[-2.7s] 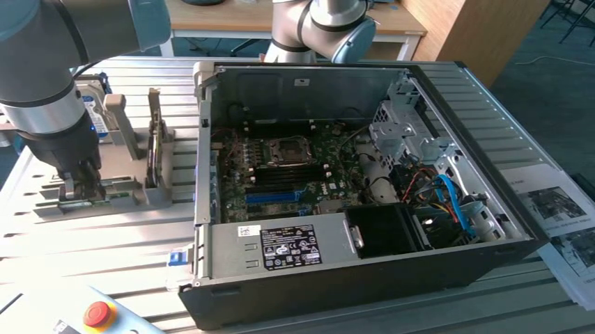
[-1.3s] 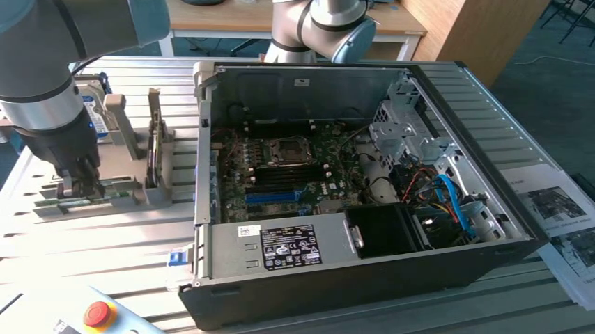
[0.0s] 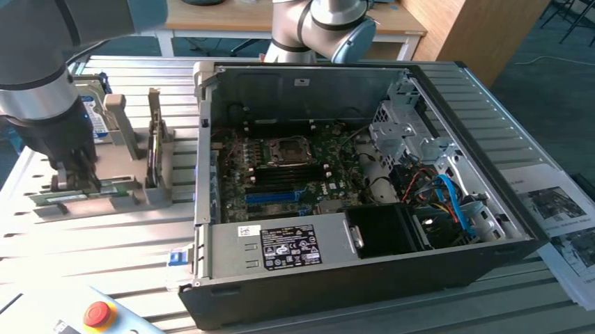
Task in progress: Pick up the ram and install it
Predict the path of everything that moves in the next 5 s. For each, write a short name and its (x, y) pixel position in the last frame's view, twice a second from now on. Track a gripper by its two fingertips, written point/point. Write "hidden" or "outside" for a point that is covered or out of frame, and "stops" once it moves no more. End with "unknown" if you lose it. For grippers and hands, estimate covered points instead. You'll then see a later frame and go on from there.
green RAM stick: (77, 194) (75, 192) (73, 189) (70, 185) (68, 181) (65, 178) (61, 173) (56, 167) (51, 161) (47, 155) (43, 150)
gripper: (94, 190)/(94, 191) (92, 188)/(92, 189) (91, 185)/(90, 186) (89, 182)/(88, 183) (86, 178)/(86, 179) (83, 174)/(83, 174) (79, 168)/(79, 169) (75, 161)/(75, 162) (71, 155)/(70, 156) (66, 149)/(66, 150) (62, 142)/(61, 143)

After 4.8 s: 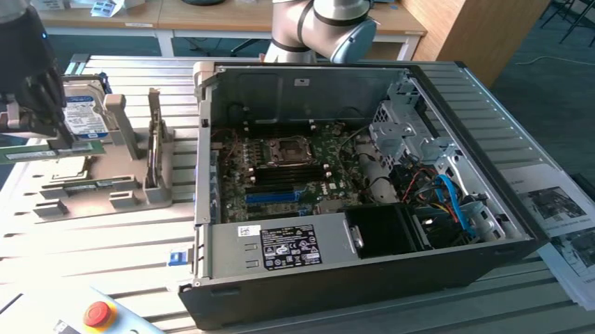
green RAM stick: (45, 152) (41, 147) (38, 142) (35, 137) (32, 132) (30, 129) (28, 126) (26, 125) (25, 123) (30, 123) (35, 123)
gripper: (64, 145)/(63, 146) (59, 139)/(59, 140) (54, 132)/(54, 133) (50, 126)/(50, 127) (49, 125)/(49, 126) (48, 124)/(48, 125) (47, 121)/(46, 122) (45, 118)/(45, 119) (45, 118)/(44, 119) (46, 118)/(46, 119) (51, 118)/(51, 119)

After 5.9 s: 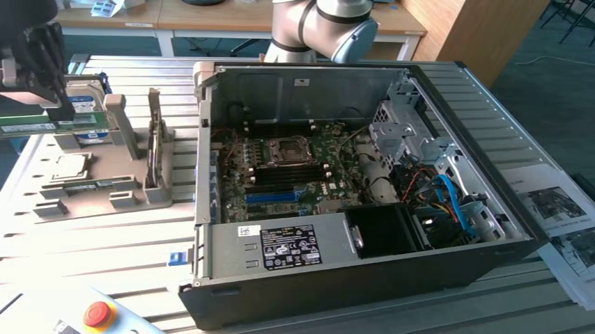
green RAM stick: (44, 123) (51, 124) (58, 124) (65, 124) (71, 124) (72, 123) (72, 121) (72, 121) (74, 120) stops
gripper: (65, 118)/(64, 119) (74, 118)/(74, 119) (82, 118)/(82, 119) (90, 118)/(90, 119) (96, 118)/(96, 119) (97, 118)/(96, 119) (95, 116)/(95, 117) (95, 116)/(95, 117) (98, 115)/(98, 116) stops

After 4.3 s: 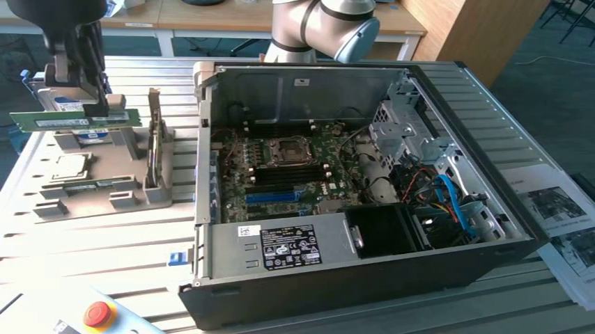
green RAM stick: (76, 120) (77, 119) (78, 119) (79, 119) (80, 119) (84, 119) (91, 120) (97, 120) (103, 120) (110, 121) (117, 121)
gripper: (100, 114)/(100, 115) (101, 114)/(101, 115) (102, 114)/(102, 115) (102, 114)/(102, 115) (103, 114)/(103, 115) (107, 114)/(107, 115) (113, 114)/(113, 115) (119, 114)/(119, 115) (126, 115)/(126, 116) (134, 115)/(134, 116) (141, 115)/(141, 116)

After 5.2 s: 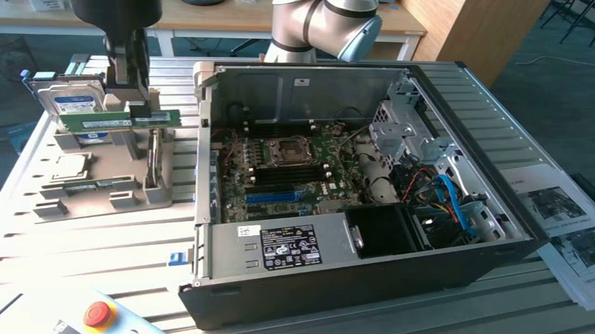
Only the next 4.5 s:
green RAM stick: (120, 121) (129, 121) (136, 122) (143, 122) (153, 122) (163, 122) (172, 122) (181, 122) (190, 122) (195, 122)
gripper: (144, 115)/(144, 116) (151, 115)/(151, 116) (159, 116)/(158, 117) (167, 116)/(167, 117) (177, 117)/(177, 118) (184, 117)/(184, 118) (192, 117)/(192, 118) (200, 118)/(200, 119) (209, 118)/(209, 119) (219, 118)/(219, 118)

